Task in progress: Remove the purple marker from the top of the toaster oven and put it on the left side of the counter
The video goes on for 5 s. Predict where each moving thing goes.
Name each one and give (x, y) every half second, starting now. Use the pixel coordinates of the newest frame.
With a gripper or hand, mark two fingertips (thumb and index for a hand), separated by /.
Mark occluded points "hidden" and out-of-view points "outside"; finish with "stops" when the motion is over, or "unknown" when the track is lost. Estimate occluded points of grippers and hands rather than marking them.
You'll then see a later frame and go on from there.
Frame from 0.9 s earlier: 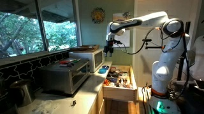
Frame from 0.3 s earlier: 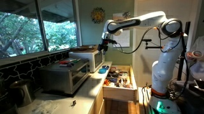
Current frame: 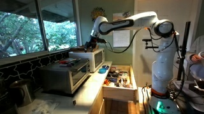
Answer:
human hand: (197, 56)/(199, 60) (194, 56)/(194, 60) (193, 58)/(193, 62) (193, 60)/(195, 65) (194, 60)/(195, 65) (194, 61)/(196, 66) (194, 62)/(196, 66) (194, 63)/(196, 68) (194, 63)/(196, 68) (195, 62)/(197, 67) outside
gripper: (91, 52)/(85, 53) (83, 53)/(78, 53) (77, 56)/(71, 56) (72, 61)/(66, 61) (69, 62)/(63, 63) (69, 64)/(63, 64) (68, 64)/(62, 64) (67, 63)/(61, 63) (66, 65)/(60, 65) (66, 65)/(64, 66) (65, 65)/(64, 66)

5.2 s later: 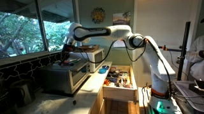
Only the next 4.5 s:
purple marker: (60, 65) (56, 65) (60, 74) (65, 84) (66, 90) (65, 95) (62, 102) (59, 107) (58, 112) (58, 112)
human hand: outside (190, 49)/(188, 52) outside outside outside (191, 56)/(188, 60) outside outside (182, 42)/(180, 45) (184, 33)/(182, 36)
gripper: (62, 65)/(60, 65) (59, 65)/(58, 65) (61, 73)/(59, 73) (67, 86)/(65, 87) (67, 84)/(65, 85) (68, 92)/(66, 93) (62, 103)/(60, 105) (60, 102)/(57, 104) (57, 107)/(53, 111) (51, 87)/(39, 97)

